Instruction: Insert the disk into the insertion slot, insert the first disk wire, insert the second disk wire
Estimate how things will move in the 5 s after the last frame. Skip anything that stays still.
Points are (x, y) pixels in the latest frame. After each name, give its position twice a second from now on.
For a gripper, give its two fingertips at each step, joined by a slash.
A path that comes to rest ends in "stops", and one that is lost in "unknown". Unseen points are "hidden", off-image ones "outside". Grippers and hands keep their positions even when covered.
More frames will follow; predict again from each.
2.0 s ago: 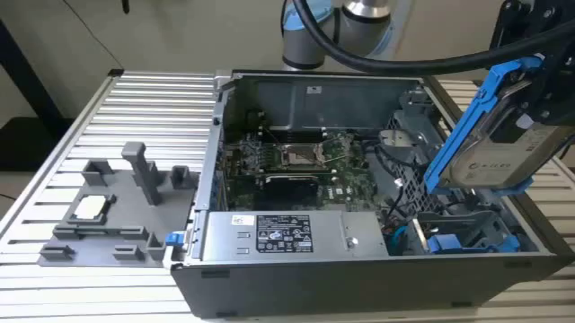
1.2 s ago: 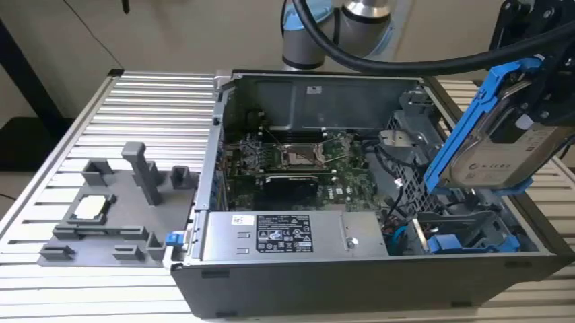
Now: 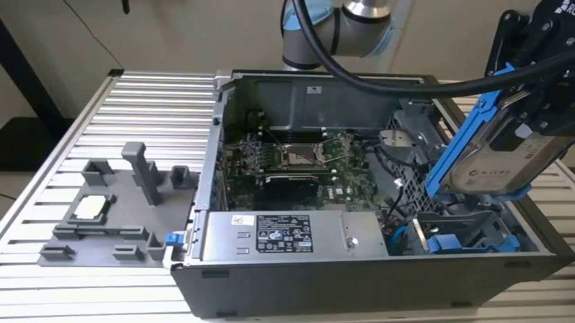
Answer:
hard disk in blue caddy: (508, 139) (508, 145) (507, 150) (505, 156) (502, 162) (500, 169) (496, 175) (493, 179) (492, 181) (491, 183) (491, 186)
gripper: (487, 132)/(499, 148) (488, 137)/(501, 152) (486, 142)/(499, 158) (484, 148)/(497, 164) (482, 155)/(495, 172) (480, 163)/(492, 179) (476, 169)/(488, 185) (473, 172)/(485, 188) (473, 174)/(484, 190) (473, 175)/(483, 192) (471, 178)/(482, 195)

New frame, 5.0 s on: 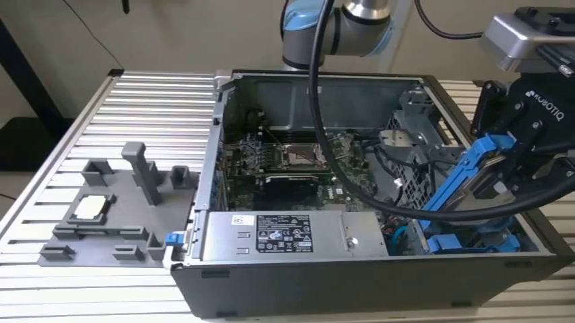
hard disk in blue caddy: (491, 186) (487, 190) (484, 195) (481, 200) (477, 204) (474, 208) (460, 226) (451, 238) (450, 241) stops
gripper: (471, 178)/(482, 195) (467, 183)/(477, 199) (464, 188)/(473, 204) (460, 193)/(469, 209) (457, 197)/(465, 213) (454, 200)/(463, 216) (454, 200)/(463, 216) (454, 195)/(466, 217) (463, 185)/(476, 207) (468, 180)/(482, 202) (478, 177)/(492, 199)

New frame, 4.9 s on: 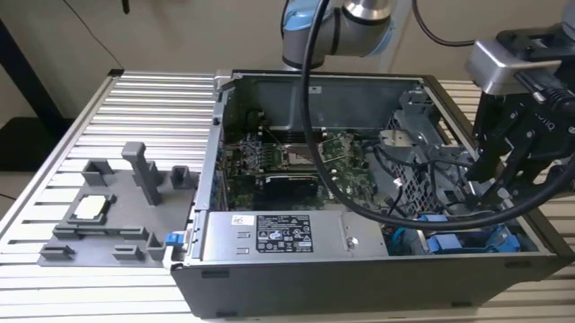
gripper: (476, 178)/(489, 199) (486, 174)/(501, 196) (485, 169)/(500, 190) (485, 168)/(500, 188) (484, 167)/(500, 186) (481, 162)/(497, 181) (481, 164)/(497, 182) (479, 165)/(496, 182) (478, 167)/(495, 184) (478, 167)/(494, 184) (482, 172)/(489, 179)

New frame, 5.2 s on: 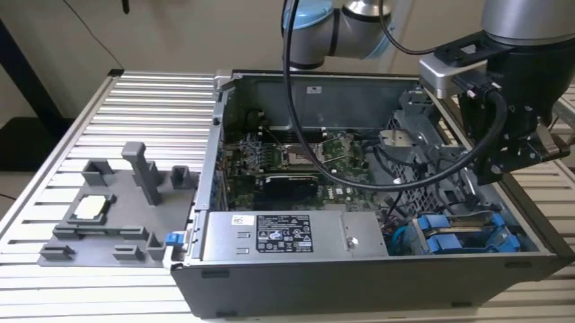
gripper: (483, 173)/(488, 178) (481, 174)/(486, 180) (479, 177)/(484, 182) (480, 174)/(485, 179) (479, 171)/(483, 176) (478, 174)/(482, 179) (474, 177)/(478, 183) (472, 180)/(476, 186) (472, 180)/(476, 186) (473, 180)/(477, 186) (474, 187)/(478, 193)

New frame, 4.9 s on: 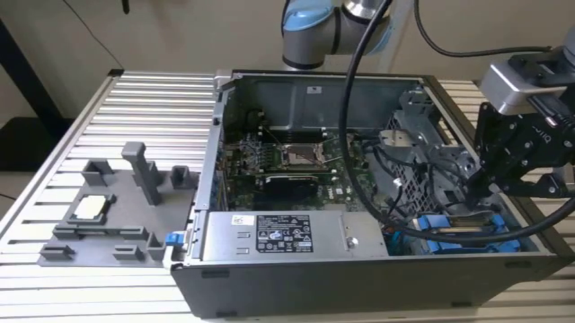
black disk wire: (440, 168) (441, 168) (442, 169) (444, 168) (445, 167) (447, 167) (448, 167) (450, 167) stops
gripper: (474, 185)/(478, 192) (474, 190)/(478, 196) (474, 192)/(478, 199) (475, 194)/(478, 201) (476, 198)/(480, 204) (475, 199)/(479, 206) (477, 201)/(480, 208) (476, 204)/(479, 210) (477, 207)/(480, 213) stops

